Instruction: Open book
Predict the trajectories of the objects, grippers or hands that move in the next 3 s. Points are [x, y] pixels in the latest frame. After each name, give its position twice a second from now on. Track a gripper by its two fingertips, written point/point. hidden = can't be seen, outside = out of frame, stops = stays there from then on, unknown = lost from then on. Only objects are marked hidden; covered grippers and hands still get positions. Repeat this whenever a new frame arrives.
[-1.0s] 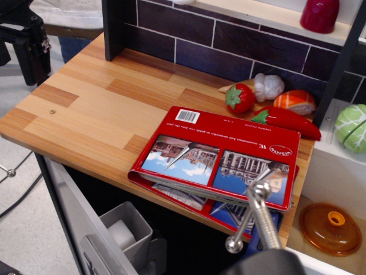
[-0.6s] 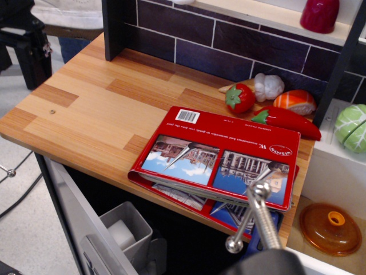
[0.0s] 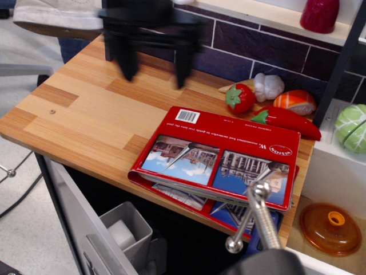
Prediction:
red spiral-bound book: [217, 165] [217, 165] [217, 165] [217, 165] [212, 167] [199, 162] [176, 149]
black robot gripper: [129, 80]/[181, 88] [240, 122]/[292, 128] [288, 162]/[333, 174] [267, 147]/[305, 163] [258, 147]/[293, 168] [204, 75]/[248, 101] [83, 34]/[127, 66]

